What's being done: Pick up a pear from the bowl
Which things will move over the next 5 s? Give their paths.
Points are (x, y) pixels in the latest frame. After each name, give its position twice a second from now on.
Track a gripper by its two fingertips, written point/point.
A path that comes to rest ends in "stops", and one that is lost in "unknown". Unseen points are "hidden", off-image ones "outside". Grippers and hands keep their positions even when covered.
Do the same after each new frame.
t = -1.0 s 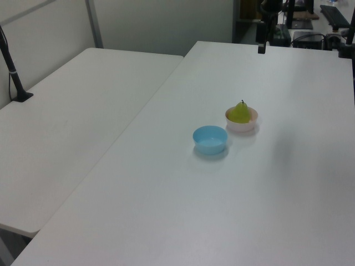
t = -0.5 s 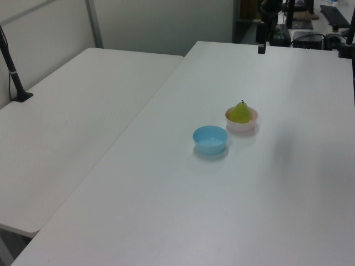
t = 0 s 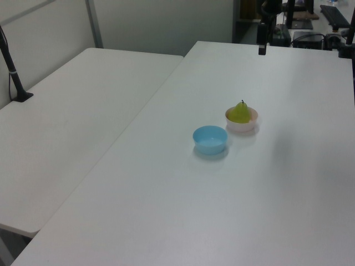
green pear: (240, 114) (240, 114) (240, 114) (240, 114) (240, 114) (240, 114) (241, 108) (243, 94) (250, 84) (252, 88) (252, 88)
gripper: (268, 43)/(262, 55) (259, 59)/(256, 71) (253, 81)/(250, 93) (246, 98)/(244, 111) (243, 108)/(241, 120) (243, 111)/(241, 120) (245, 104)/(243, 113) (244, 88)/(242, 97) (255, 76)/(253, 84) (257, 84)/(254, 92) (256, 76)/(251, 88)

